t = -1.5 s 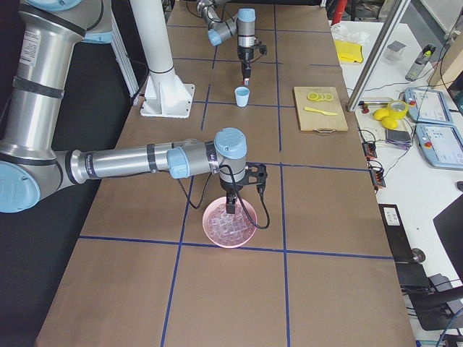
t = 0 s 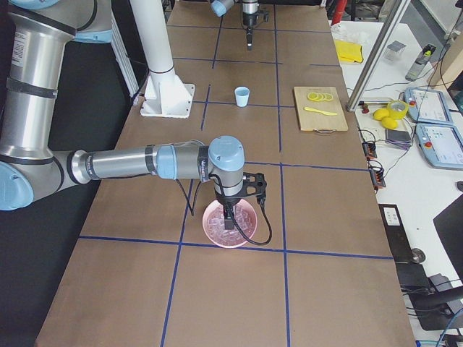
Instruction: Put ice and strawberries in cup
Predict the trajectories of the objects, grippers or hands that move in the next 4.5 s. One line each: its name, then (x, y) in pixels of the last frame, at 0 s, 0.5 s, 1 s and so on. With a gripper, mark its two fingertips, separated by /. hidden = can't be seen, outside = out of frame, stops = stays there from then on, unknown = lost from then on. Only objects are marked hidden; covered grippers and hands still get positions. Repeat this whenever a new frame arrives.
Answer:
left gripper: (229, 229)/(229, 226) (228, 232)/(228, 229) (227, 235)/(227, 231) (230, 234)/(230, 230) (234, 233)/(234, 230) (237, 232)/(237, 229) (241, 231)/(241, 228) (243, 232)/(243, 229) (242, 239)/(242, 235) (242, 243)/(242, 239)

